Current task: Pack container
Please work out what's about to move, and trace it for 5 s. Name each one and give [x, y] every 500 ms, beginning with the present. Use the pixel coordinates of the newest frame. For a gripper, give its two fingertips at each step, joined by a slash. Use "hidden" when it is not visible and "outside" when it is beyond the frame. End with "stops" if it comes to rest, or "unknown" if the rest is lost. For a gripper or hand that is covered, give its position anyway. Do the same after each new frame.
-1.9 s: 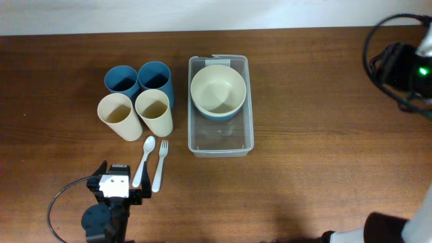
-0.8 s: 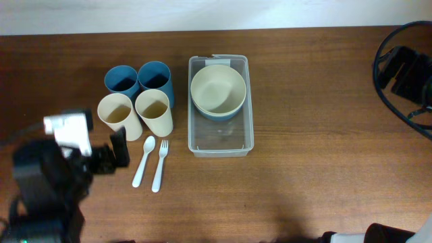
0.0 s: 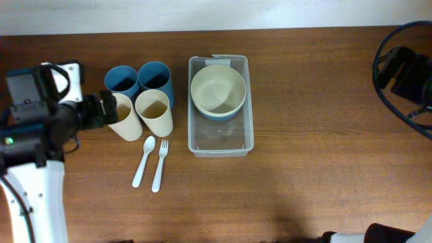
cream cup: [119, 117] [120, 117] [120, 118] [121, 118] [117, 105] [113, 92] [179, 94] [220, 111] [231, 118] [234, 121] [235, 121]
robot's left gripper: [74, 109]/[115, 102] [84, 114]/[115, 105] [90, 118]/[109, 113] [98, 124]/[109, 121] [104, 131]/[105, 131] [94, 99]/[95, 99] [162, 90]/[162, 90] [211, 107]/[211, 107] [220, 108]/[221, 108] [216, 107]/[223, 110] [204, 84]/[226, 94]

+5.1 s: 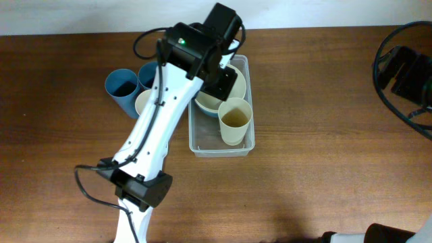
cream cup: [155, 112] [155, 112] [155, 113] [155, 114] [157, 114] [167, 109] [178, 103] [196, 108] [217, 116] [230, 120] [232, 118]
white plastic fork: [160, 166] [160, 166] [160, 166] [160, 166] [160, 167] [159, 171] [158, 176] stops
robot's left gripper: [200, 80]/[223, 90] [142, 75]/[169, 79] [124, 110]/[149, 108] [128, 122]/[150, 118] [140, 121]/[145, 120] [143, 128]/[143, 128] [154, 111]/[154, 111] [195, 90]/[195, 90] [211, 93]/[211, 93] [196, 78]/[220, 89] [98, 73]/[129, 71]

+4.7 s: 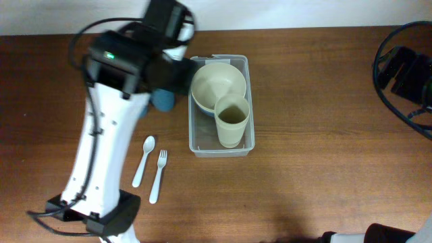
blue cup: [126, 92] [126, 92] [125, 92] [118, 90] [118, 80] [155, 75] [185, 93] [197, 104] [200, 110] stops
robot's left gripper: [151, 70]/[182, 78] [93, 81]/[121, 77] [99, 94]/[119, 90] [109, 100]/[110, 100] [94, 79]/[95, 79] [162, 79]/[163, 79] [180, 98]/[180, 98] [187, 106]/[188, 106] [187, 110]/[188, 110] stops

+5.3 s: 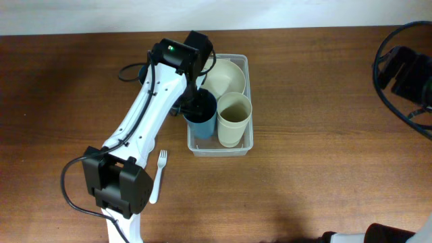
blue cup: [157, 85] [157, 85] [157, 85] [157, 85] [157, 85] [157, 85] [156, 89] [153, 80] [187, 76] [199, 84] [198, 91]
robot's left gripper: [187, 113]/[187, 113] [188, 111]/[189, 112] [187, 114]/[193, 115] [169, 79]/[193, 83] [125, 72]/[150, 71] [130, 81]/[150, 79] [145, 95]/[147, 95] [141, 86]/[142, 86] [186, 81]/[187, 81] [187, 82]/[188, 82] [184, 90]/[185, 91]

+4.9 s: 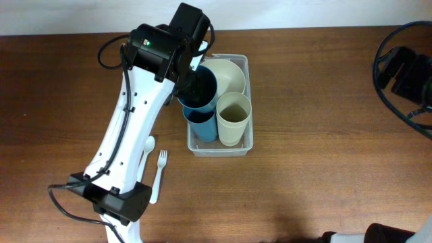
blue cup: [198, 90] [199, 98] [203, 110] stops
white plastic spoon: [144, 161] [144, 161] [144, 161] [144, 161] [144, 161] [144, 161] [144, 161] [143, 161] [141, 156] [134, 134] hidden
robot's left gripper: [184, 90]/[185, 91] [184, 100]/[185, 100] [171, 98]/[189, 103] [103, 89]/[130, 89] [103, 141]/[131, 139] [125, 152]/[146, 151] [131, 154]/[145, 155] [136, 158]/[152, 159] [143, 160]/[144, 160] [136, 127]/[139, 127] [202, 140]/[204, 143]

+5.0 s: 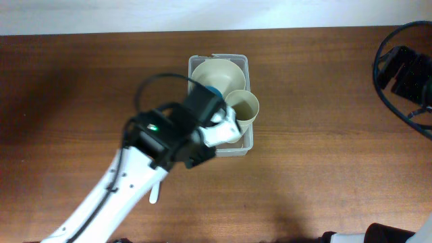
cream cup: [238, 119] hidden [238, 109] [236, 122] stops
cream cup: [240, 114] [239, 110] [240, 104] [238, 119] [238, 117] stops
white plastic fork: [158, 177] hidden hidden [158, 177] [158, 177] [158, 177] [158, 177] [157, 170] [155, 152] hidden hidden
robot's left gripper: [202, 140]/[204, 143] [225, 138]/[225, 140] [221, 118]/[220, 152] [170, 131]/[198, 160] [133, 150]/[169, 151] [145, 163]/[170, 164] [150, 171]/[170, 173] [162, 175]/[165, 175] [156, 144]/[159, 145] [212, 162]/[213, 165] [224, 140]/[224, 143]

